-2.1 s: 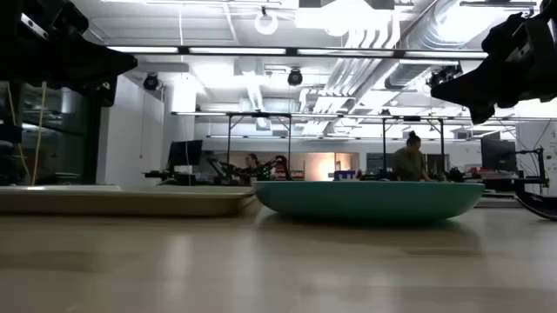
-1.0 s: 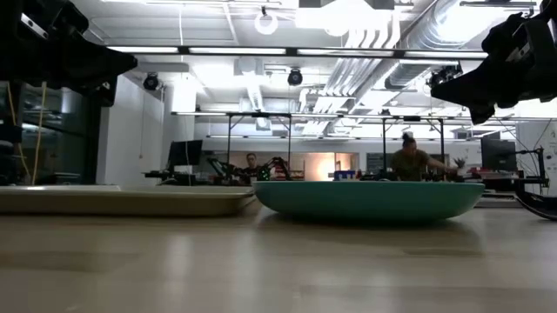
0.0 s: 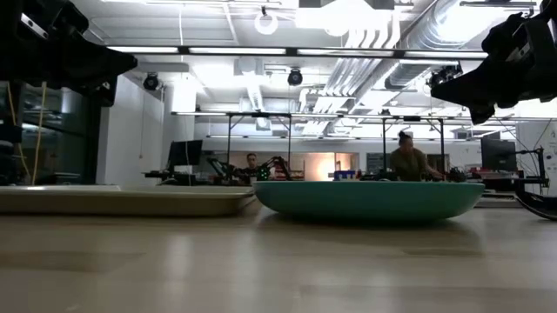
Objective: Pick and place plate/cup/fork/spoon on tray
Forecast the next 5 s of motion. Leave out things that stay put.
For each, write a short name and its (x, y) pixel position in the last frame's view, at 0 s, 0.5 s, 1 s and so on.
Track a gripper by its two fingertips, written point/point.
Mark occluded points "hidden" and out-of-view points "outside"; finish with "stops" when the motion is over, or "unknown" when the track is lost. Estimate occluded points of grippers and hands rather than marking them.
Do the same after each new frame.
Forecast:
robot's left gripper: (134, 61)/(134, 61) (134, 61)/(134, 61) (134, 61)/(134, 61) (134, 61)/(134, 61) (134, 61)/(134, 61) (135, 54)/(134, 54) (161, 3)/(160, 3) (192, 29)/(190, 22) (190, 19)/(187, 10) stops
robot's right gripper: (431, 93)/(431, 94) (431, 93)/(431, 94) (431, 93)/(431, 94) (431, 93)/(431, 94) (431, 93)/(431, 94) (431, 93)/(431, 94) (431, 93)/(431, 94) (432, 42)/(431, 42) (404, 3)/(404, 5) (400, 134)/(408, 142) (398, 186)/(410, 190)

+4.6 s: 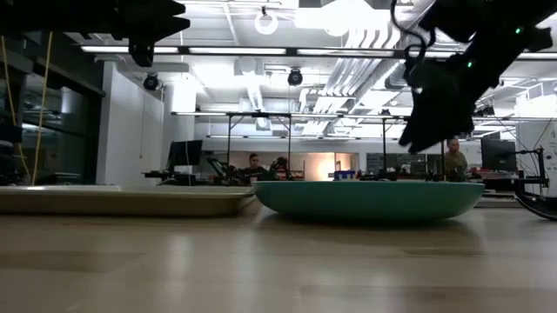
teal plate: (369, 201) (374, 198) (378, 195) (339, 180) (233, 145) (170, 148) (136, 177) (137, 184) stops
robot's left gripper: (189, 21)/(186, 11) (188, 18)/(184, 6) (188, 18)/(184, 6) (188, 10)/outside outside outside outside outside outside outside outside
robot's right gripper: (400, 148)/(410, 155) (397, 192)/(410, 196) (401, 203)/(406, 205) (386, 145)/(386, 145) (291, 120)/(291, 120) (205, 157)/(205, 157) (204, 179)/(205, 180) (196, 170)/(206, 178) (229, 157)/(241, 162) (274, 181)/(276, 181) (219, 176)/(219, 176)

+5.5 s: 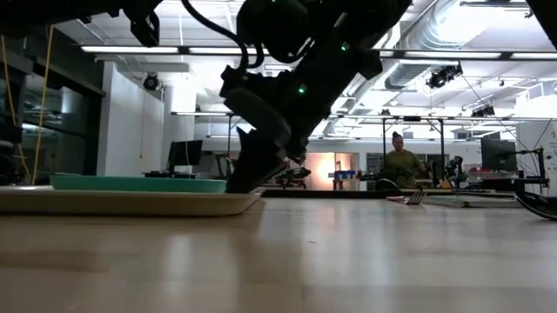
teal plate: (139, 187) (197, 189) (223, 189) (248, 190) (274, 190) (272, 190) (271, 190) (274, 190) (276, 190) (279, 190) (286, 190)
beige tray: (116, 201) (185, 203) (216, 204) (247, 204) (278, 204) (276, 204) (275, 204) (272, 204) stops
robot's left gripper: outside outside outside (198, 58)/(197, 49) (173, 174)/(174, 174) (154, 190)/(154, 190) (134, 201)/(134, 201) (130, 203)/(130, 203) (121, 206)/(121, 206) (117, 206)/(117, 206) (133, 193)/(133, 193)
robot's right gripper: (238, 203)/(238, 203) (343, 207)/(343, 207) (402, 205)/(402, 205) (374, 154)/(374, 154) (391, 155)/(391, 155) (419, 192)/(419, 192) (403, 172)/(403, 172) (393, 196)/(393, 196) (377, 197)/(377, 197) (350, 183)/(350, 183) (357, 145)/(357, 145)

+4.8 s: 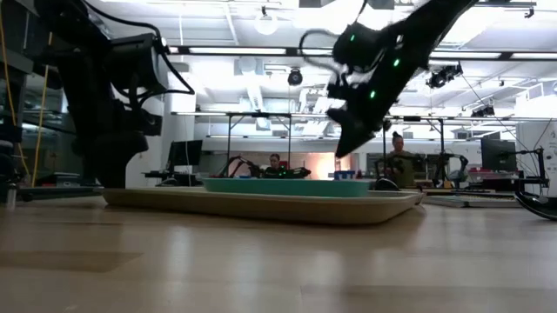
teal plate: (286, 190) (286, 190) (286, 190) (271, 190) (249, 190) (241, 190) (241, 190) (243, 190) (252, 190) (275, 190) (280, 190)
beige tray: (268, 204) (268, 204) (268, 204) (246, 202) (214, 201) (202, 199) (202, 199) (204, 199) (217, 200) (243, 201) (249, 201)
robot's left gripper: (121, 201)/(121, 201) (160, 162)/(160, 162) (176, 156)/(176, 156) (198, 146)/(198, 146) (209, 103)/(209, 103) (194, 88)/(194, 88) (150, 152)/(150, 152) (136, 178)/(136, 178) (126, 184)/(126, 184) (138, 182)/(138, 182) (190, 118)/(190, 118)
robot's right gripper: (338, 157)/(338, 157) (420, 153)/(420, 153) (443, 195)/(443, 195) (419, 200)/(419, 200) (365, 196)/(365, 196) (347, 169)/(347, 169) (332, 171)/(332, 171) (331, 195)/(331, 195) (347, 208)/(347, 208) (399, 201)/(399, 201) (376, 176)/(376, 176)

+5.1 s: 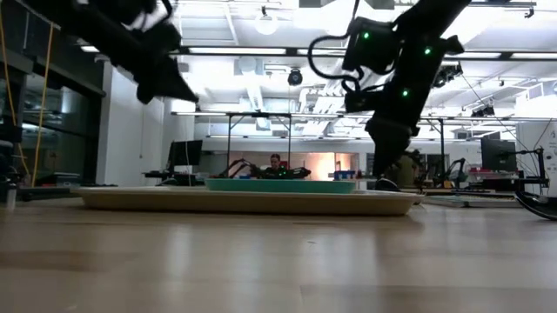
teal plate: (280, 190) (280, 190) (273, 190) (265, 190) stops
red-handled fork: (406, 199) (406, 199) (406, 199) (406, 199) (406, 199) (406, 199) (406, 199) (404, 192) (399, 175) (386, 154) (338, 116)
robot's left gripper: (198, 99)/(198, 99) (207, 64)/(207, 64) (207, 61)/(207, 61) (207, 60)/(207, 60) (207, 61)/(207, 61) (206, 62)/(206, 62) (207, 59)/(207, 59) (206, 59)/(206, 59) (206, 59)/(206, 59) (206, 61)/(206, 61) (224, 78)/(226, 72)
robot's right gripper: (376, 176)/(376, 176) (364, 177)/(364, 177) (359, 190)/(359, 190) (342, 183)/(342, 183) (390, 144)/(390, 144) (396, 175)/(416, 171) (387, 197)/(409, 196) (397, 204)/(406, 203) (405, 198)/(407, 197) (373, 147)/(374, 147) (307, 94)/(308, 94)

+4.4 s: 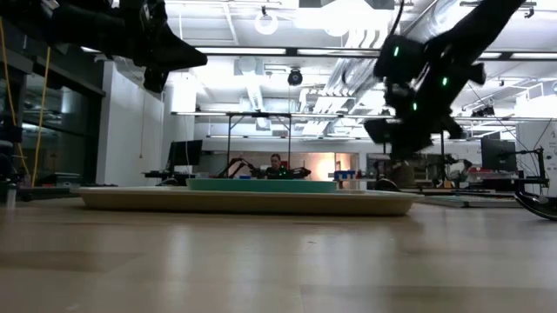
red-handled fork: (396, 162) (347, 124) (299, 86) (287, 79) (285, 81) (284, 81) (284, 80) (268, 82) (222, 77) (218, 57) (219, 54)
robot's left gripper: (206, 60)/(206, 60) (219, 76)/(220, 73) (238, 76)/(243, 56) (244, 73)/(249, 51) (244, 69)/(248, 45) (259, 73)/(265, 49) (261, 69)/(264, 55) (261, 64)/(262, 64) (205, 57)/(205, 57) (199, 33)/(199, 33) (197, 28)/(197, 28)
robot's right gripper: (391, 160)/(392, 160) (314, 98)/(315, 98) (280, 74)/(281, 75) (278, 75)/(279, 75) (274, 78)/(275, 79) (273, 76)/(273, 76) (275, 78)/(276, 79) (273, 79)/(277, 81) (275, 69)/(291, 76) (251, 51)/(260, 75) (256, 49)/(265, 72)

